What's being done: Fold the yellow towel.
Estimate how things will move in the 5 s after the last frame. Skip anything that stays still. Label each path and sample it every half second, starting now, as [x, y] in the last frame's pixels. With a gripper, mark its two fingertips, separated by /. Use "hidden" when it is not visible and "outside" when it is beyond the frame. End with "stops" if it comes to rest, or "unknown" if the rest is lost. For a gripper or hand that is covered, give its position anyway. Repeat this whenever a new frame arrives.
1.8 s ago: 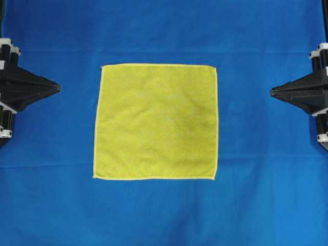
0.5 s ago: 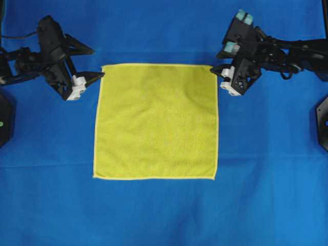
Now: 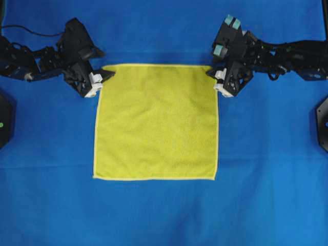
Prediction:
yellow towel: [156, 122] [156, 120] [156, 120] [156, 124] [155, 139] [154, 148] stops
robot's left gripper: [104, 52]/[115, 75] [107, 64]/[109, 67] [103, 58]/[105, 62] [103, 77]/[105, 81] [102, 133]/[102, 138] [95, 163]/[95, 167] [96, 158]/[93, 182] [96, 172]/[91, 196] [102, 125]/[102, 148] [105, 114]/[107, 134] [106, 119]/[107, 129]
robot's right gripper: [206, 77]/[217, 55] [210, 70]/[214, 62] [213, 65]/[216, 56] [212, 76]/[215, 67] [208, 131]/[210, 122] [212, 160]/[214, 150] [213, 164]/[215, 152] [216, 179]/[217, 149] [213, 134]/[221, 107] [211, 131]/[220, 107] [213, 127]/[216, 116]

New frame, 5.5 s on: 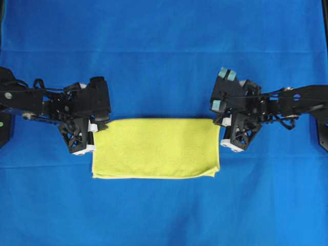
yellow towel: [156, 149] [161, 122] [168, 112] [183, 100] [200, 102] [216, 103] [223, 106] [196, 114] [190, 116] [181, 120] [180, 122]
robot's left gripper: [105, 124]/[106, 128] [105, 114]/[106, 119] [116, 123]/[116, 129] [168, 153]/[167, 159] [189, 158]/[188, 164] [229, 166]/[228, 172] [229, 170]/[228, 175] [181, 171]/[180, 176] [182, 171]/[181, 178] [159, 155]/[154, 190] [120, 119]/[115, 156]
robot's right gripper: [215, 126]/[218, 117] [225, 109]/[228, 100] [225, 76]/[230, 67] [200, 24]/[207, 15] [181, 14]/[187, 5] [224, 21]/[230, 12] [222, 38]/[228, 30] [180, 44]/[185, 36] [177, 47]/[182, 36] [178, 50]/[192, 25] [201, 62]/[214, 33]

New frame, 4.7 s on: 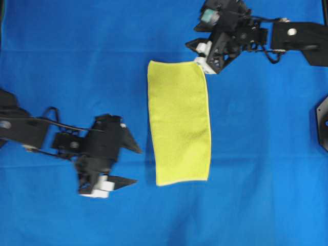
yellow towel: [180, 122] [180, 122] [180, 122] [180, 122] [180, 122] [179, 118] [180, 114] [179, 105] [179, 98] [180, 111] [179, 127]
robot's left gripper: [142, 150]/[136, 185] [105, 96]/[102, 134] [92, 80]/[91, 117] [110, 61]/[115, 94] [143, 54]/[153, 79] [151, 53]/[158, 68] [153, 64]/[155, 67] [152, 38]/[154, 42] [151, 39]/[153, 43] [153, 79]/[154, 84] [151, 139]/[151, 144]
robot's right gripper: [185, 50]/[200, 24] [220, 67]/[231, 36] [238, 79]/[245, 47] [218, 61]/[231, 34] [198, 69]/[212, 46] [196, 72]/[205, 56] [199, 68]/[203, 61] [201, 51]/[207, 43] [203, 47]/[209, 39] [204, 84]/[208, 75] [200, 130]/[202, 120]

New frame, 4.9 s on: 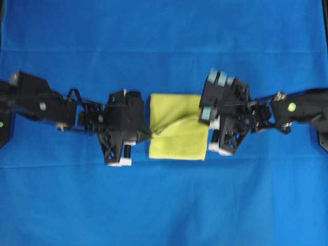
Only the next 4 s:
robot's left gripper: [151, 134]/[151, 139] [150, 148]/[150, 152] [153, 140]/[151, 161] [143, 133]/[140, 156] [90, 112]/[84, 139] [51, 98]/[47, 123] [45, 95]/[42, 120] [45, 94]/[42, 119] unknown
robot's right gripper: [201, 124]/[204, 114] [198, 139]/[200, 129] [197, 154]/[202, 124] [202, 147]/[208, 114] [234, 118]/[238, 79] [275, 106]/[279, 71] [278, 108]/[280, 75] [278, 108]/[280, 75] unknown

